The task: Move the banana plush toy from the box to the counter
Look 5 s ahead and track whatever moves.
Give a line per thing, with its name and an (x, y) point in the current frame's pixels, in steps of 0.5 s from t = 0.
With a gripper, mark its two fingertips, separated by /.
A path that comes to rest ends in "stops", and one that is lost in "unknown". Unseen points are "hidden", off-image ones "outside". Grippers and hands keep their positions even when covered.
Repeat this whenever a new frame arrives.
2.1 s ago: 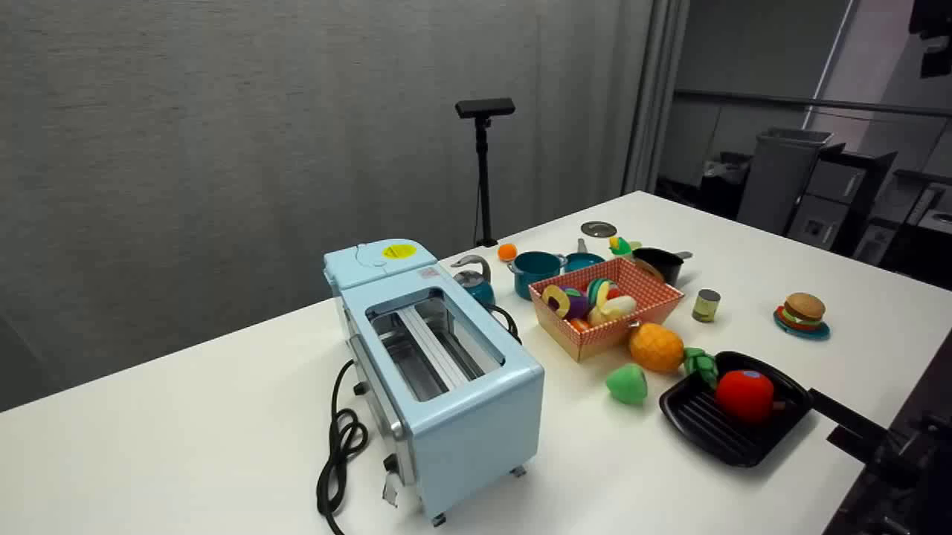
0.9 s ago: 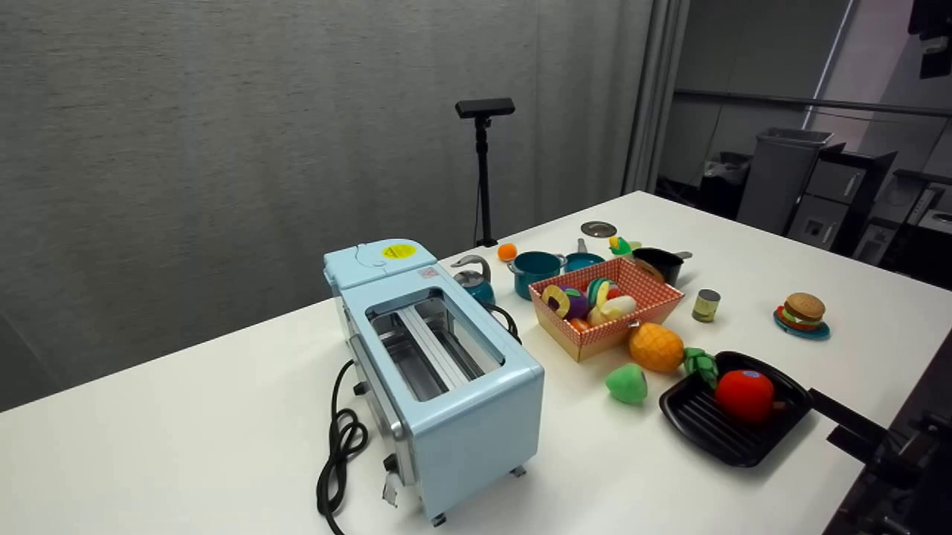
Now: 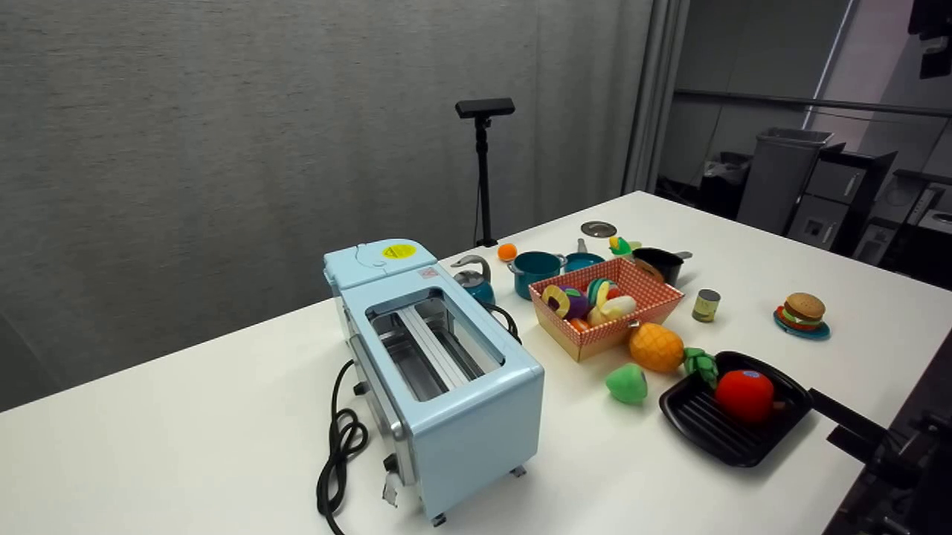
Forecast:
gripper: outside/(936, 76) outside/(936, 76) outside/(936, 77) outside/(938, 81) outside/(929, 94) (926, 101)/(886, 112) (860, 129)/(828, 144) (788, 159)/(762, 177) (746, 168)/(722, 186) (720, 176)/(700, 197) (691, 174)/(673, 194)

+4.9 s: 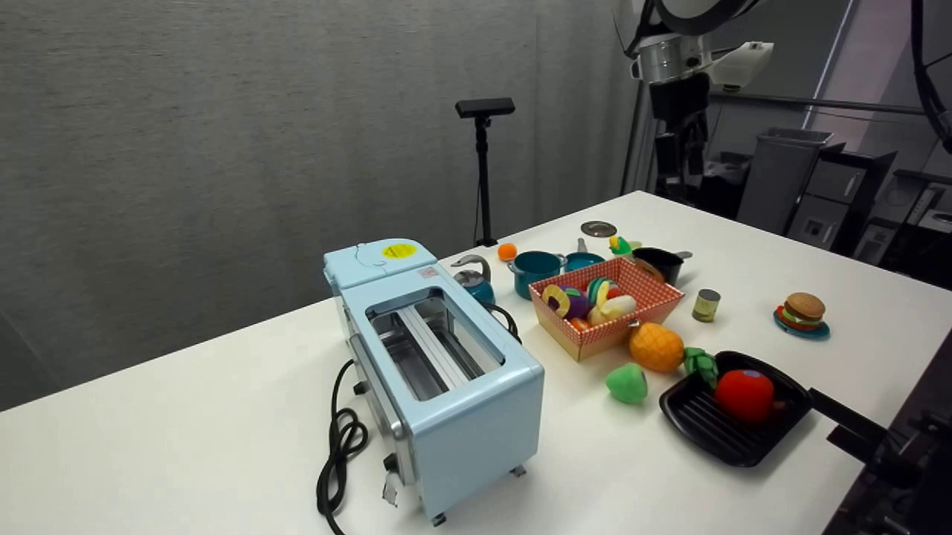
gripper: (696, 175)/(678, 196) (681, 172)/(662, 193) (681, 172)/(662, 193) (669, 188)/(656, 205) (653, 210)/(646, 222) (642, 214)/(636, 224) (625, 237)/(619, 248) (615, 255)/(609, 266) (613, 257)/(607, 268) (612, 264)/(607, 274) (621, 267)/(618, 275)

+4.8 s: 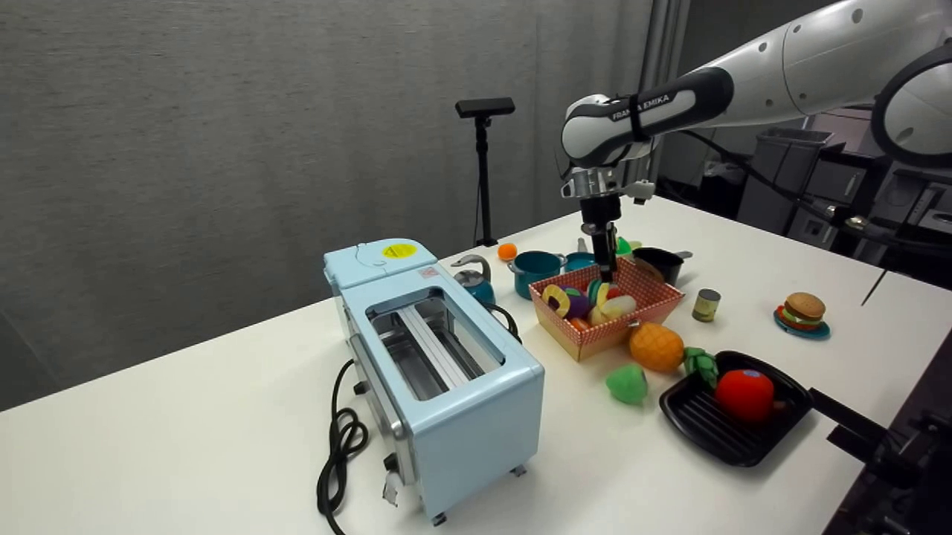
gripper: (613, 272)/(608, 282) (629, 260)/(627, 267) (636, 259)/(635, 266) (640, 259)/(639, 266) (633, 265)/(632, 272) (624, 280)/(624, 288) (631, 290)/(631, 298) (636, 289)/(636, 298) (631, 291)/(631, 301) (608, 306)/(608, 318) (606, 312)/(606, 318)

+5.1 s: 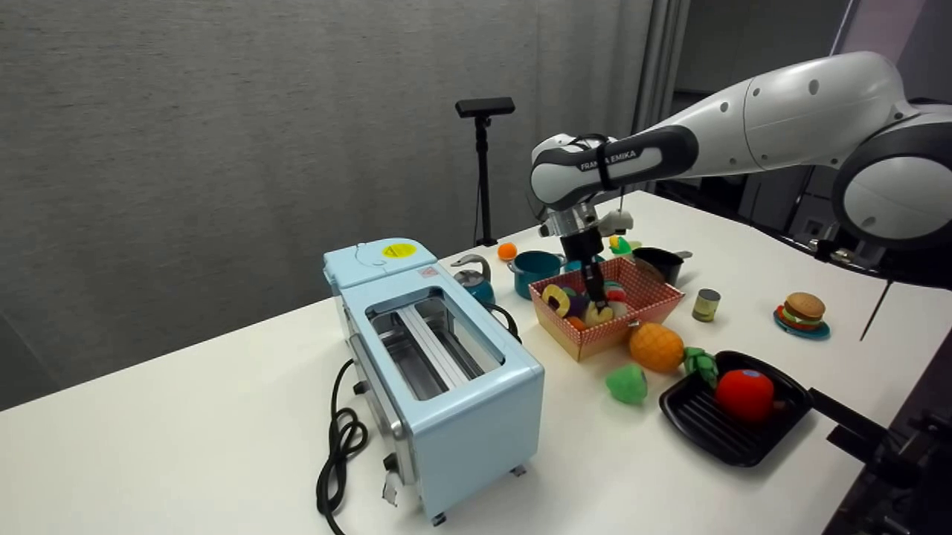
yellow banana plush toy: (604, 312) (600, 301) (597, 290) (604, 250) (608, 234) (619, 230) (644, 229) (677, 232) (714, 248) (754, 277) (790, 299)
gripper: (606, 313)/(606, 317) (605, 307)/(605, 309) (601, 290)/(600, 291) (613, 245)/(612, 246) (615, 231)/(615, 231) (623, 228)/(623, 228) (651, 227)/(650, 226) (684, 227)/(684, 227) (724, 244)/(724, 243) (761, 277)/(762, 277) (802, 295)/(802, 295)

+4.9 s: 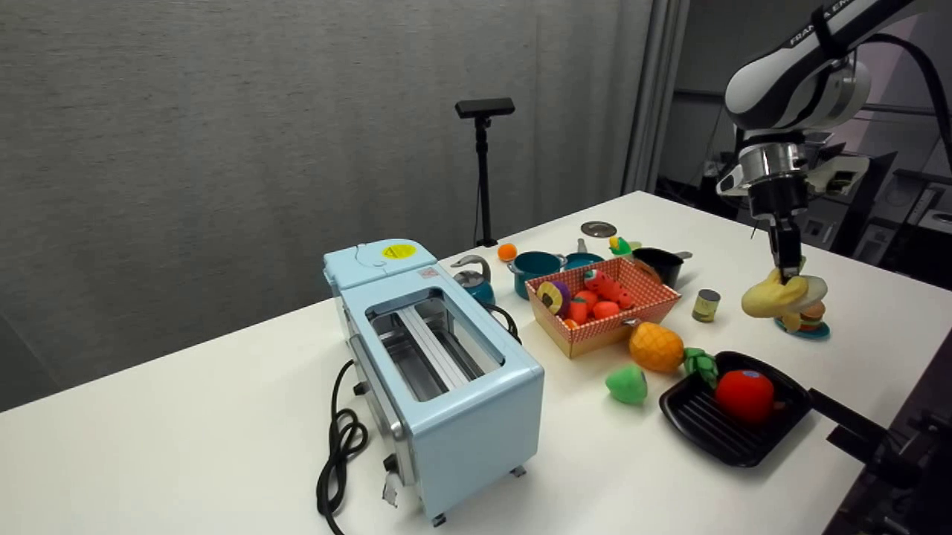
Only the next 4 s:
yellow banana plush toy: (782, 296) (812, 307) (836, 343) (845, 393) stops
gripper: (791, 292)/(792, 292) (821, 296)/(823, 296) (827, 290)/(833, 290) (827, 278)/(833, 278) stops

